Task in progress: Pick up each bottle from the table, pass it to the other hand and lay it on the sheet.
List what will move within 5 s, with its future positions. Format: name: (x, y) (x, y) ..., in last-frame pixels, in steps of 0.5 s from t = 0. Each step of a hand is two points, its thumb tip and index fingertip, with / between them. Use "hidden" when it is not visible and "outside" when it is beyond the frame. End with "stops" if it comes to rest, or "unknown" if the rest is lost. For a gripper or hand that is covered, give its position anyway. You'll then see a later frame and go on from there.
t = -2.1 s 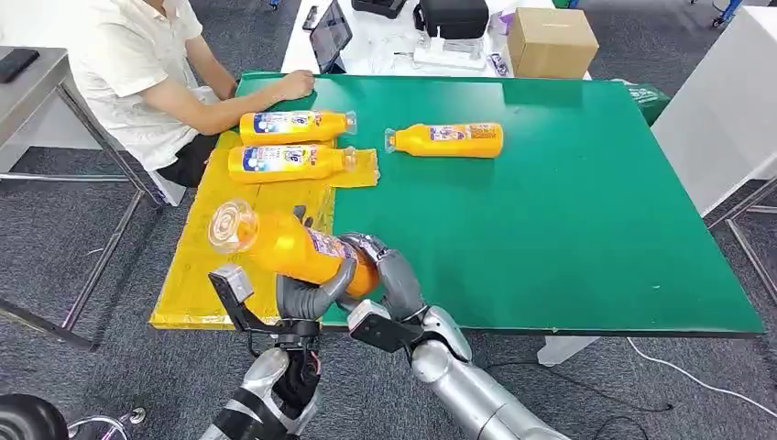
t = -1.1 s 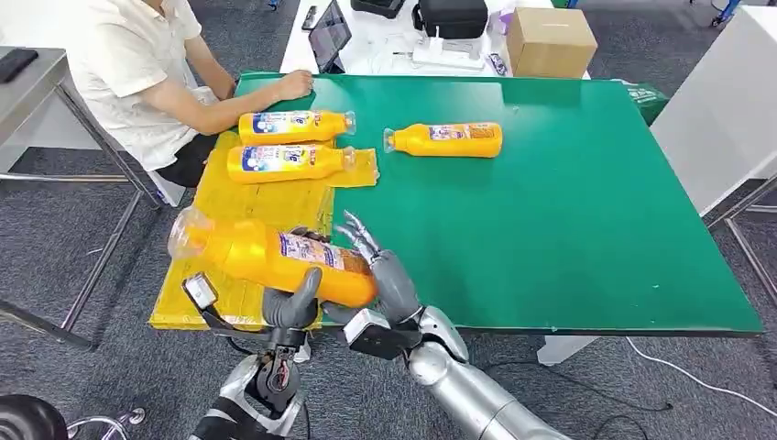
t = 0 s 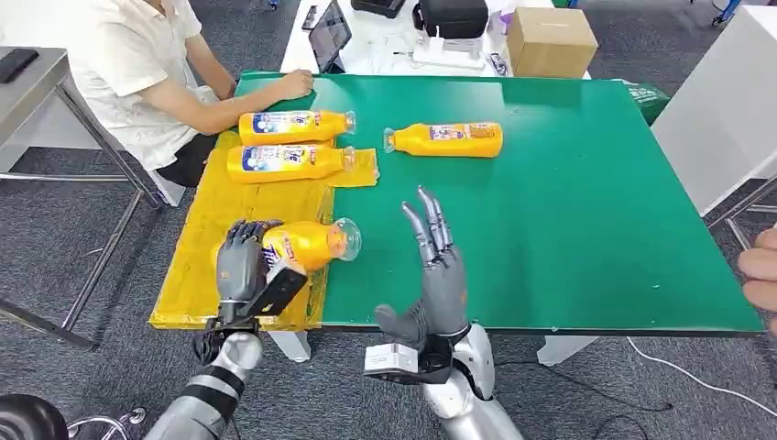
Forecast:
orange detergent bottle: (282, 248) (270, 248) (272, 249) (278, 256) (285, 265) (286, 261) (284, 260) (278, 218) (276, 190) stops
orange detergent bottle: (447, 140) (447, 140) (447, 140) (447, 140) (449, 167) (454, 235) (451, 263) (446, 263) stops
left robot hand: (291, 266)/(274, 222) (289, 263)/(270, 221) (301, 262)/(283, 214) (318, 275)/(309, 226) (325, 291)/(313, 233) (319, 289)/(271, 220) (302, 281)/(236, 217) (295, 277)/(227, 218) (303, 280)/(238, 219) (314, 285)/(254, 220) (318, 285)/(262, 220)
right robot hand: (378, 311)/(403, 203) (399, 299)/(429, 192) (390, 302)/(412, 205) (396, 304)/(415, 216) (408, 307)/(430, 226) (428, 301)/(452, 230) (458, 296)/(473, 230) (468, 291)/(476, 227) (467, 288)/(473, 227) stops
seated person's right hand: (306, 75)/(312, 84) (306, 75)/(312, 84) (304, 57)/(311, 65) (336, 74)/(348, 74) (381, 169)/(406, 159) (368, 238)/(403, 235) (339, 268)/(378, 269) (318, 226)/(352, 230) (315, 161)/(340, 167) (316, 99)/(330, 106) (316, 75)/(324, 82)

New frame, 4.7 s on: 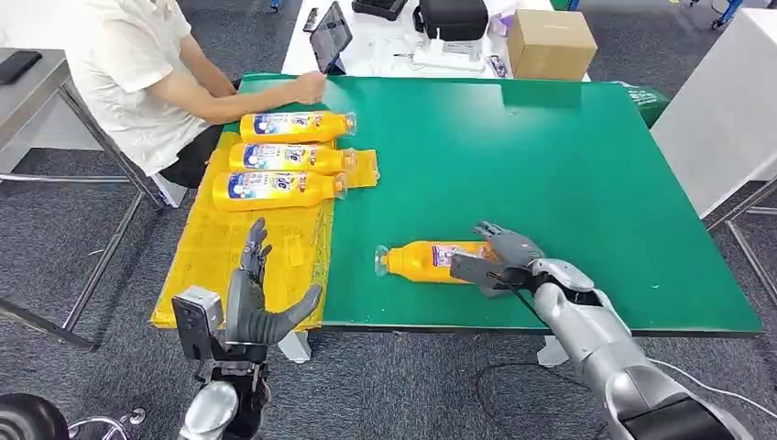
orange detergent bottle: (446, 263) (439, 257) (433, 252) (414, 246) (370, 253) (314, 279) (277, 290) (264, 298) (268, 293) (268, 284) (265, 274)
left robot hand: (318, 287)/(261, 220) (319, 284)/(262, 219) (319, 282)/(263, 219) (334, 308)/(287, 249) (338, 314)/(296, 258) (328, 300)/(286, 239) (309, 307)/(293, 232) (298, 320)/(275, 257) (305, 313)/(280, 259) (304, 298)/(269, 254) (301, 281)/(252, 249)
right robot hand: (474, 284)/(475, 228) (467, 282)/(469, 232) (461, 280)/(463, 236) (435, 288)/(443, 239) (393, 305)/(403, 248) (350, 328)/(353, 265) (327, 338)/(317, 266) (327, 340)/(296, 267) (316, 349)/(306, 268) (324, 352)/(324, 263) (337, 352)/(341, 257)

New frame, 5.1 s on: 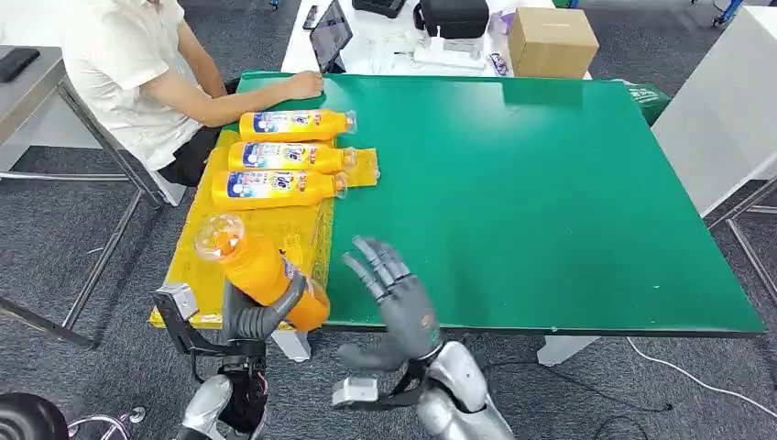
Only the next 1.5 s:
orange detergent bottle: (265, 272) (262, 259) (273, 254) (277, 247)
left robot hand: (300, 277)/(249, 248) (279, 287)/(272, 227) (289, 267)/(280, 225) (291, 260)/(285, 219)
right robot hand: (340, 352)/(345, 255) (374, 320)/(397, 224) (367, 315)/(385, 220) (361, 317)/(378, 224)

